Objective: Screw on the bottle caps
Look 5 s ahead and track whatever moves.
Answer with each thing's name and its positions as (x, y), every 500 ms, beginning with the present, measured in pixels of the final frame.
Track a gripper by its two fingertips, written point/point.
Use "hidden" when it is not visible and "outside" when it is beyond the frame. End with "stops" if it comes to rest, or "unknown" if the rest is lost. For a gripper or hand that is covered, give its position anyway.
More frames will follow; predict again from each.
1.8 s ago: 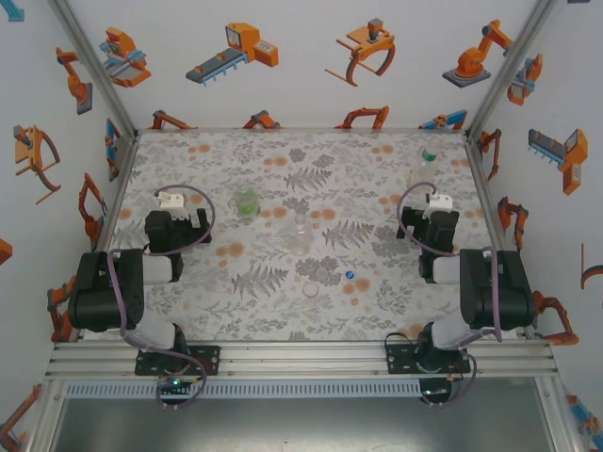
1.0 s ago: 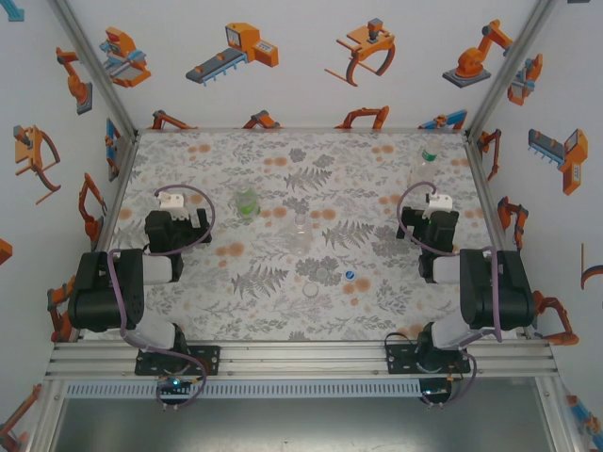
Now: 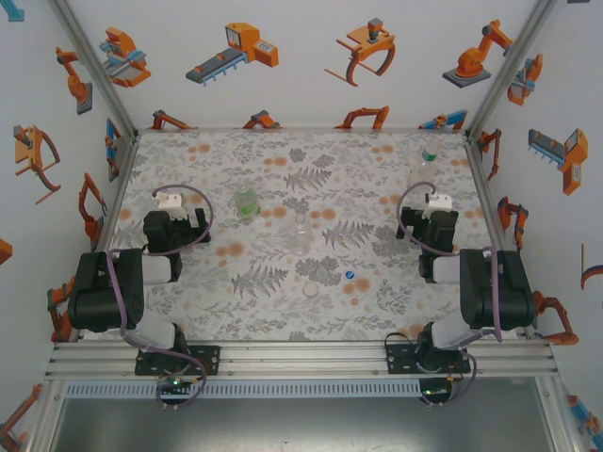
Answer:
clear bottle with green neck label: (423, 167) (423, 167) (423, 167) (423, 167) (423, 167) (423, 167) (423, 167) (424, 165) (408, 175) (384, 190) (367, 199)
robot's left gripper: (176, 213)/(206, 212) (176, 213)/(206, 212) (176, 213)/(206, 212) (176, 213)/(206, 212) (176, 213)/(206, 212) (176, 213)/(206, 212) (176, 213)/(206, 212) (176, 213)/(206, 211) (169, 209)/(200, 206) (157, 173)/(192, 169) (227, 163)/(255, 177)
robot's right gripper: (406, 210)/(438, 214) (407, 206)/(439, 209) (410, 182)/(442, 184) (406, 170)/(434, 175) (411, 168)/(438, 173) (415, 156)/(440, 159) (417, 153)/(434, 155) (414, 156)/(431, 157) (403, 163)/(422, 160) (374, 181)/(389, 173) (359, 194)/(369, 180)

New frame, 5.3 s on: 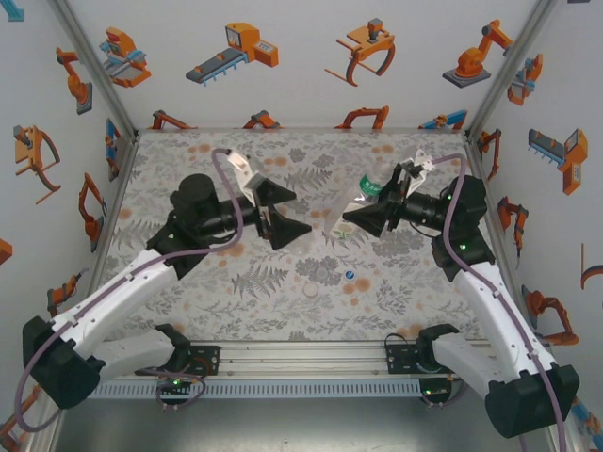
clear bottle with green neck label: (354, 204) (346, 207) (341, 207) (330, 202) (302, 190) (283, 185) (277, 189) (274, 191) stops
robot's left gripper: (294, 184)/(308, 214) (333, 187)/(338, 222) (340, 202)/(340, 227) (341, 205)/(340, 226) (313, 191)/(317, 211) (269, 178)/(278, 198) (265, 187)/(275, 206) stops
robot's right gripper: (351, 198)/(357, 181) (340, 208)/(342, 188) (334, 205)/(337, 184) (335, 208)/(338, 187) (342, 208)/(354, 181) (350, 203)/(367, 192) (345, 234)/(361, 230) (325, 258)/(338, 254) (302, 272)/(317, 266) (298, 277)/(312, 271) (295, 277)/(310, 271)

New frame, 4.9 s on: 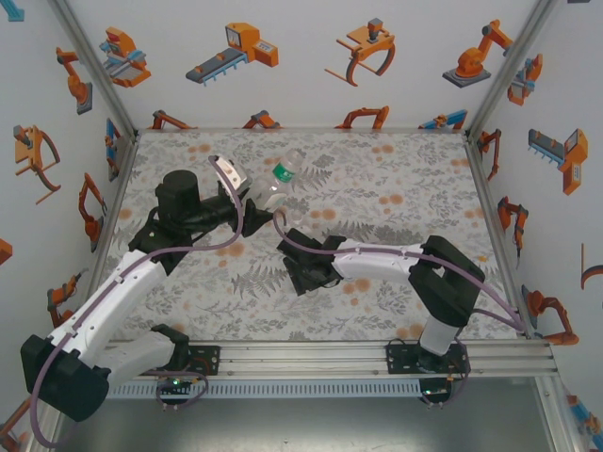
clear bottle with green neck label: (271, 188) (271, 188) (271, 188) (271, 188) (271, 188) (272, 190) (274, 193) (284, 207) (294, 227) (293, 236) (292, 245)
white bottle cap: hidden hidden hidden hidden hidden hidden hidden hidden hidden (362, 237) (354, 249)
robot's left gripper: (264, 187)/(275, 203) (264, 186)/(275, 203) (264, 187)/(275, 203) (263, 187)/(275, 203) (263, 187)/(274, 203) (264, 187)/(275, 204) (265, 187)/(275, 205) (278, 200)/(286, 220) (288, 221)/(292, 243) (285, 224)/(288, 247) (287, 233)/(288, 257)
robot's right gripper: (295, 276)/(310, 270) (295, 277)/(309, 271) (295, 278)/(309, 272) (296, 280)/(309, 274) (297, 279)/(309, 274) (301, 277)/(313, 271) (312, 254)/(325, 249) (339, 224)/(352, 222) (352, 215)/(364, 208) (352, 232)/(360, 217) (346, 254)/(349, 235)

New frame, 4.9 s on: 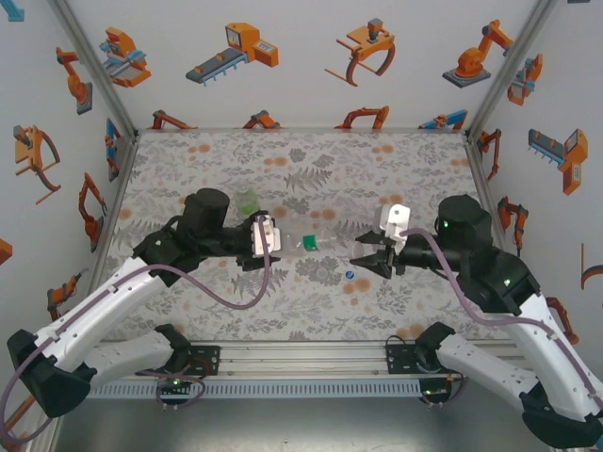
white bottle cap: (357, 250) (344, 246) (341, 246) (339, 247) (337, 248) (335, 247) (326, 232) (325, 228) (324, 224) (325, 224) (331, 228)
robot's left gripper: (286, 232)/(287, 255) (290, 237)/(290, 261) (290, 238)/(290, 262) (290, 239)/(290, 263) (290, 239)/(290, 263) (289, 240)/(289, 264) (281, 229)/(285, 252) (274, 223)/(280, 245) (275, 223)/(281, 246) (282, 224)/(287, 247) (285, 227)/(289, 250)
robot's right gripper: (347, 252)/(351, 234) (336, 249)/(339, 230) (334, 251)/(335, 232) (332, 252)/(333, 232) (331, 252)/(331, 232) (328, 248)/(329, 230) (323, 216)/(330, 207) (323, 199)/(330, 205) (323, 199)/(330, 207) (327, 196)/(339, 200) (340, 215)/(353, 196)

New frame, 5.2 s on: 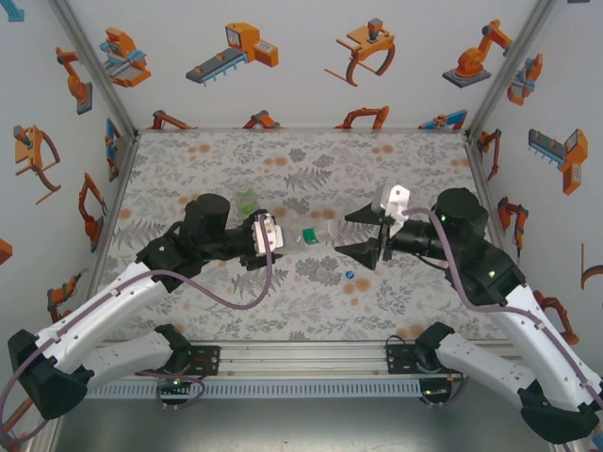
clear bottle with green neck label: (292, 239) (293, 244) (293, 247) (291, 244) (286, 235) (286, 228) (286, 227) (288, 230) (290, 234) (292, 241) (294, 246)
white bottle cap: (333, 230) (334, 238) (334, 241) (330, 237) (323, 224) (321, 215) (321, 212) (324, 216) (327, 222) (332, 234) (333, 238)
robot's left gripper: (286, 228)/(290, 251) (290, 234)/(291, 258) (290, 237)/(291, 260) (288, 236)/(290, 259) (280, 224)/(284, 247) (277, 216)/(284, 238) (277, 217)/(284, 238) (279, 216)/(286, 238) (282, 219)/(288, 241) (289, 232)/(291, 255) (292, 239)/(293, 262)
robot's right gripper: (336, 238)/(343, 211) (329, 251)/(331, 223) (328, 248)/(328, 228) (325, 243)/(327, 224) (319, 213)/(325, 203) (325, 192)/(331, 197) (325, 192)/(332, 199) (325, 191)/(335, 197) (335, 189)/(349, 186) (345, 228)/(356, 201) (333, 253)/(334, 223)

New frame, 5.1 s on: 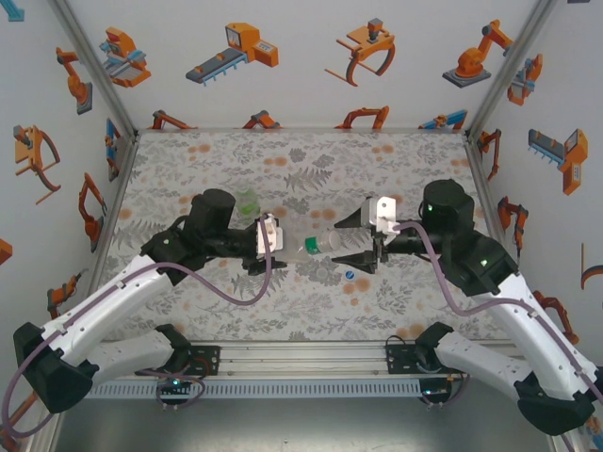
clear bottle with green neck label: (294, 247) (293, 245) (291, 242) (282, 228) (281, 226) (282, 226) (285, 230) (288, 240) (290, 245) stops
white bottle cap: (334, 239) (333, 237) (330, 233) (315, 211) (310, 207) (311, 207) (317, 215) (324, 229) (328, 237) stops
robot's left gripper: (293, 237)/(293, 261) (293, 237)/(293, 260) (289, 231)/(291, 254) (274, 215)/(281, 237) (269, 215)/(278, 235) (274, 213)/(282, 234) (281, 217)/(288, 239) (291, 233)/(292, 257) stops
robot's right gripper: (331, 252)/(332, 223) (326, 245)/(328, 223) (322, 233)/(325, 216) (313, 189)/(320, 188) (314, 184)/(321, 192) (315, 183)/(327, 190) (332, 197)/(346, 180) (333, 248)/(334, 213) (325, 249)/(324, 223) (321, 246)/(321, 224) (319, 237)/(320, 219)

